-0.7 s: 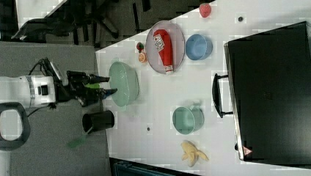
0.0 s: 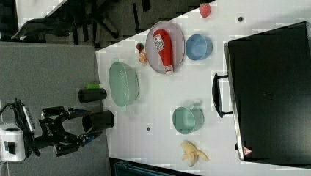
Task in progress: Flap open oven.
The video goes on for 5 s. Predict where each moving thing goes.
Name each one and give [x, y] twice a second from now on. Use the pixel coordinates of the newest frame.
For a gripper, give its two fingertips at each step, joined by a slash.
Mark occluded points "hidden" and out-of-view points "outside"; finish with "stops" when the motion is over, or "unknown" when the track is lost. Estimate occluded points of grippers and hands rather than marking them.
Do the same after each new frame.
oven door with black handle: [230, 96] [230, 96] [230, 96] [230, 96] [230, 96] [230, 96] [228, 96] [226, 95] [224, 95] [222, 94] [221, 94]
robot gripper: [92, 112]/[102, 132] [112, 113]/[118, 124] [136, 111]/[139, 116] [176, 104]/[176, 108] [215, 96]/[214, 101] [224, 98]/[223, 101] [226, 98]/[224, 100] [222, 96]/[221, 98] [218, 95]/[218, 97] [215, 96]/[214, 97] [212, 96]/[211, 98]

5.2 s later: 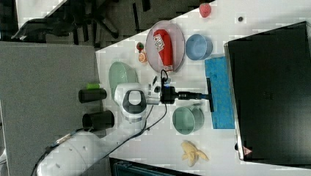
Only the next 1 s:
robot gripper: [210, 96]/[209, 98] [176, 99]/[176, 102] [142, 102]/[143, 105]

